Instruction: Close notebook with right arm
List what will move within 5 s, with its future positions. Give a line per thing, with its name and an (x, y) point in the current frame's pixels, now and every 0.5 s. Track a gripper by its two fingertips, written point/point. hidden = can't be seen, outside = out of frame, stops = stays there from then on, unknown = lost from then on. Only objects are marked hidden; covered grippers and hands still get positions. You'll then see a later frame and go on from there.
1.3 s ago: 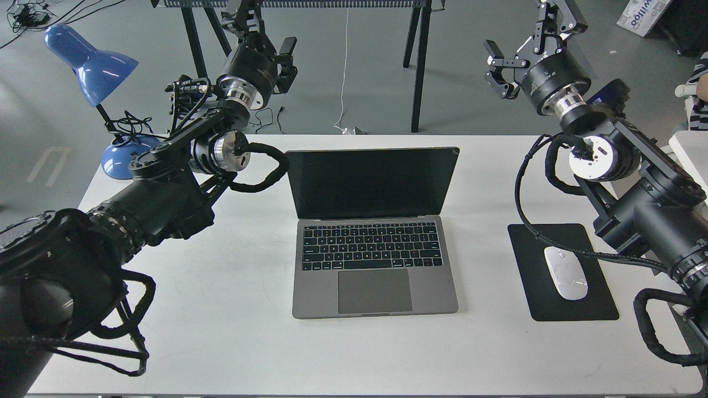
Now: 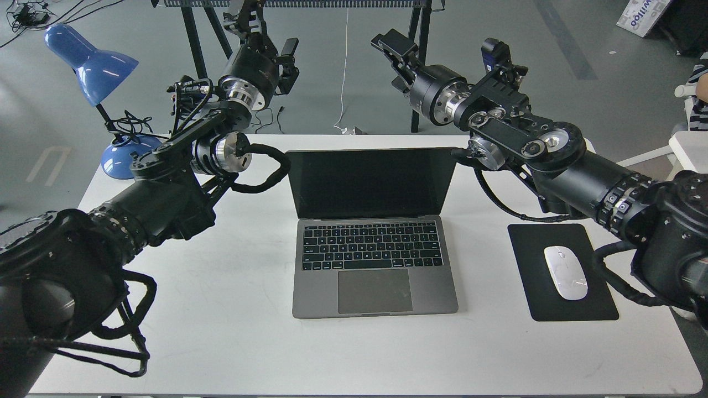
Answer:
gray laptop: (373, 232) (373, 232) (373, 232) (373, 240) (373, 258) (374, 266) stops
robot's right gripper: (375, 40)/(394, 78) (393, 59)/(413, 93) (388, 73)/(407, 106) (350, 105)/(371, 137) (364, 149)/(385, 179) (365, 213)/(385, 242) (372, 247)/(392, 276) (367, 189)/(384, 220) outside/(457, 45) outside/(487, 23) outside/(491, 26)

